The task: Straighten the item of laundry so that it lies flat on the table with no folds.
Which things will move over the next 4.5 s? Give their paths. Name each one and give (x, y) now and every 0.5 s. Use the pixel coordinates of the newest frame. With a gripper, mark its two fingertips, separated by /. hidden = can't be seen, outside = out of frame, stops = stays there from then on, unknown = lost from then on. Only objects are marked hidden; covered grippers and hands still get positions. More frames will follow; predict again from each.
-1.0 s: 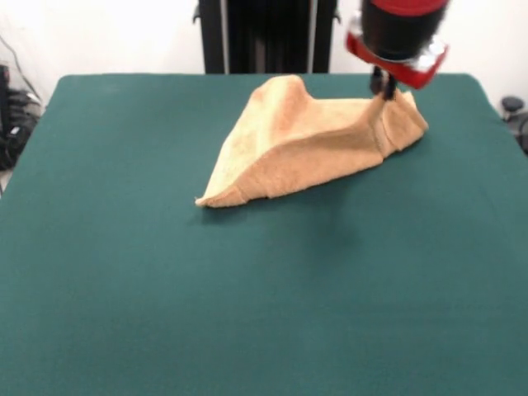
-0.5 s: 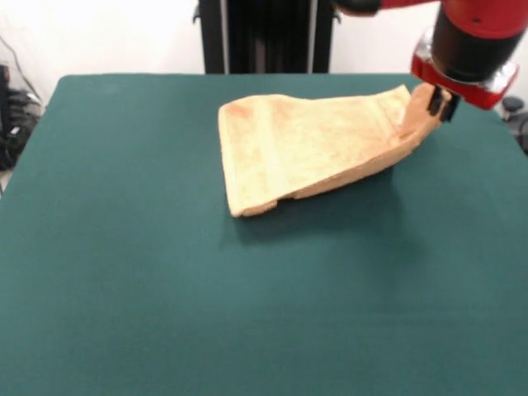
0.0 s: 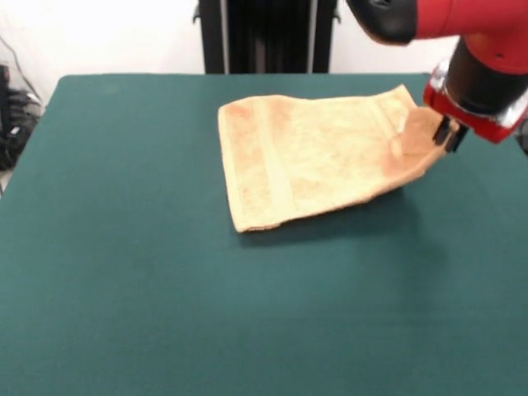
orange towel: (320, 154) (332, 163) (342, 163) stops
gripper: (445, 151)/(445, 151) (444, 204)/(444, 204) (452, 229)/(452, 229) (452, 230)/(452, 230) (454, 232)/(448, 224) (455, 235)/(439, 209) (460, 236)/(442, 211) (443, 180)/(420, 159) (300, 73)/(282, 60) (155, 38)/(140, 28)

